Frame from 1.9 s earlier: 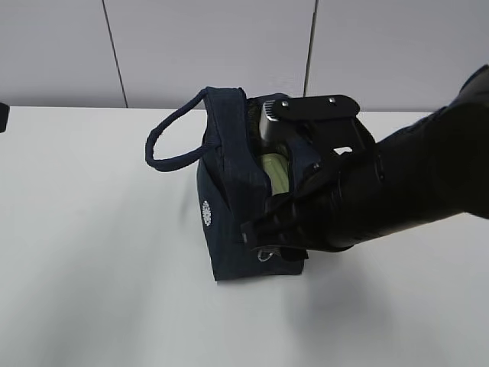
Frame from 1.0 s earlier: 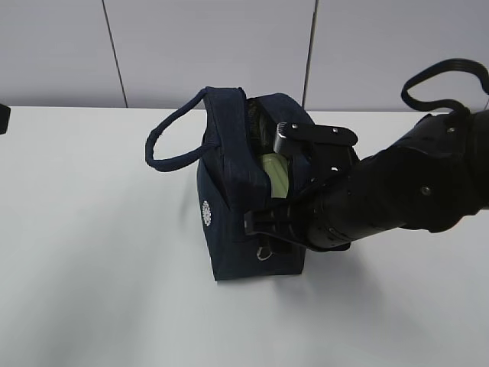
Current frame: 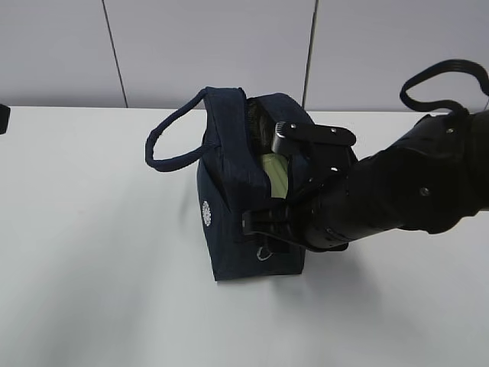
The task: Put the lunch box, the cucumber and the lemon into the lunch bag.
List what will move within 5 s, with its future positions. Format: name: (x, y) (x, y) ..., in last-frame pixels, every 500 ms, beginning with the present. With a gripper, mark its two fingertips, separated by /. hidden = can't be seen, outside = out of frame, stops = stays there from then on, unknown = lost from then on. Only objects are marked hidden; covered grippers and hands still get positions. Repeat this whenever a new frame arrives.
robot's right gripper: (260, 239)/(293, 238) (257, 249)/(290, 248) (255, 246)/(287, 245) (243, 252)/(275, 249) (243, 262)/(274, 259) (250, 255)/(277, 253) (265, 248)/(279, 247) (281, 250)/(281, 250) (294, 241)/(294, 241) (300, 218)/(300, 218) (296, 197)/(296, 197)

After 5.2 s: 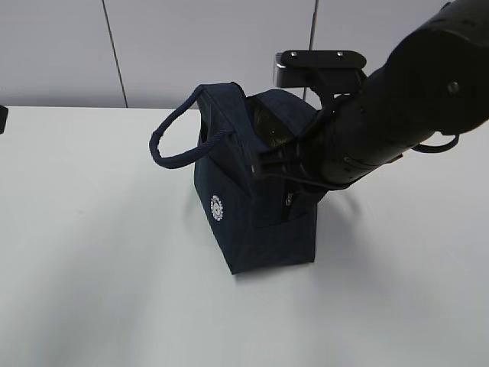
robot's left gripper: outside outside (29, 145)/(36, 147) (132, 160)/(139, 162) (189, 167)/(218, 174) (218, 179)/(247, 193) (219, 185)/(248, 201) (212, 201)/(239, 216) (171, 190)/(196, 202) stops
robot's right gripper: (294, 186)/(294, 186) (287, 154)/(287, 154) (283, 134)/(283, 134) (277, 139)/(277, 139) (277, 139)/(277, 139) (274, 133)/(274, 133) (287, 139)/(287, 139) (289, 172)/(311, 165) (250, 193)/(280, 190) (245, 203)/(274, 201) (258, 206)/(285, 203)

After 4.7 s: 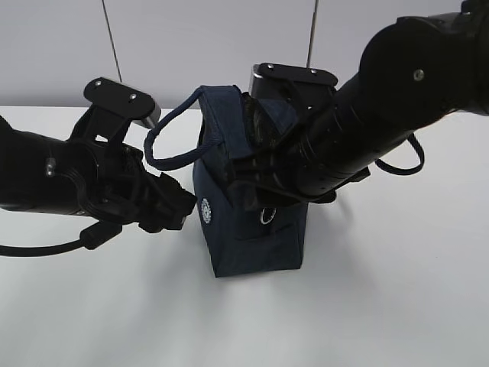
robot's left gripper: (170, 188)/(195, 201) (170, 189)/(194, 201) (170, 189)/(194, 202) (170, 190)/(194, 202) (170, 190)/(194, 202) (186, 193)/(210, 207) (212, 179)/(237, 195) (213, 180)/(237, 196) (214, 185)/(238, 201) (233, 193)/(257, 211) (231, 192)/(255, 207)
robot's right gripper: (248, 202)/(277, 200) (261, 209)/(286, 207) (255, 205)/(280, 204) (250, 219)/(274, 219) (269, 223)/(269, 223) (274, 213)/(274, 213) (279, 204)/(279, 204) (286, 194)/(286, 194) (284, 171)/(284, 171) stops

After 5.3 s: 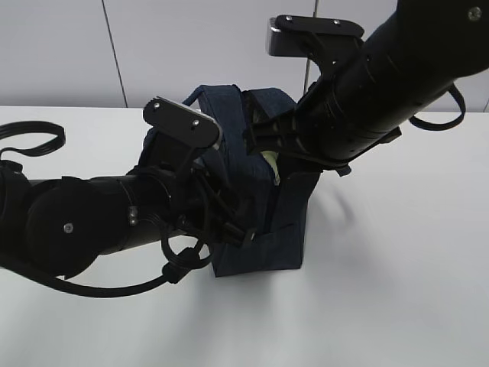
navy lunch bag: (254, 178) (251, 175) (251, 176) (251, 178) (251, 181) (249, 185) (248, 195) (246, 198) (246, 200) stops
robot's left gripper: (228, 188)/(253, 201) (233, 183)/(246, 188) (239, 192)/(240, 192) (240, 198)/(240, 198) (242, 203)/(242, 203) (229, 215)/(229, 215) (228, 223)/(229, 223) (228, 228)/(228, 228) (228, 231)/(228, 231) (227, 235)/(227, 235) (227, 240)/(227, 240)
robot's right gripper: (284, 172)/(284, 172) (285, 172)/(285, 172) (281, 162)/(281, 162) (279, 155)/(279, 155) (275, 147)/(275, 147) (268, 135)/(268, 135) (264, 124)/(264, 124) (260, 118)/(260, 118) (248, 99)/(248, 99) (253, 94)/(253, 94) (248, 84)/(248, 84)

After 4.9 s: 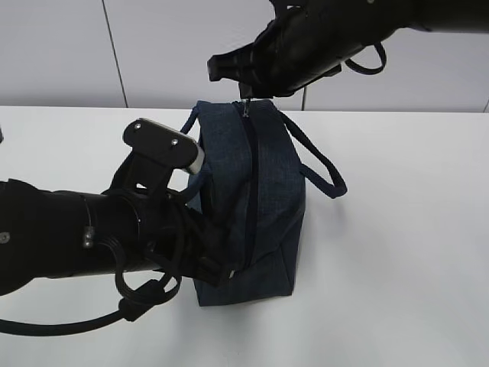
navy lunch bag: (246, 202) (243, 207) (242, 209) (242, 208) (243, 206) (243, 206) (243, 206) (243, 206) (242, 207) (229, 212) (216, 215)
robot's left gripper: (227, 238)/(227, 238) (220, 247)/(220, 247) (212, 251)/(212, 251) (205, 254)/(215, 260) (184, 262)/(209, 277) (150, 146)/(176, 149) (189, 141)/(212, 139) (204, 156)/(222, 154) (207, 157)/(207, 157) (202, 158)/(202, 158) (197, 156)/(197, 156)
robot's right gripper: (249, 92)/(249, 92) (241, 77)/(241, 77) (237, 77)/(237, 77) (239, 78)/(239, 78) stops

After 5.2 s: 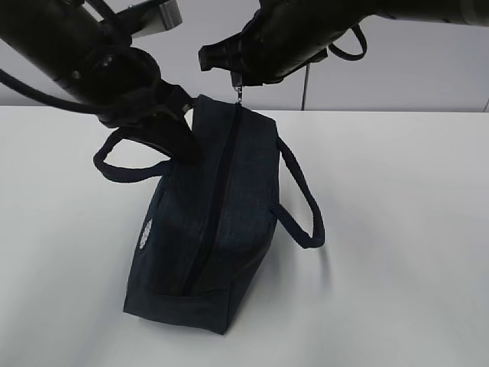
navy lunch bag: (211, 216) (199, 213) (196, 209) (193, 210) (193, 215) (193, 219) (198, 218) (218, 198) (242, 174) (231, 178) (224, 181)
robot's left gripper: (194, 156)/(194, 156) (184, 147)/(184, 147) (180, 137)/(180, 137) (178, 132)/(178, 132) (182, 134)/(182, 134) (180, 133)/(180, 133) (181, 127)/(181, 127) (216, 111)/(216, 111) (238, 104)/(238, 104) (218, 122)/(218, 122) (194, 132)/(196, 132)
robot's right gripper: (242, 79)/(242, 79) (241, 78)/(241, 78) (239, 76)/(239, 76) (237, 74)/(237, 74) (236, 81)/(236, 81) (235, 83)/(235, 83) (228, 65)/(251, 62) outside outside outside outside

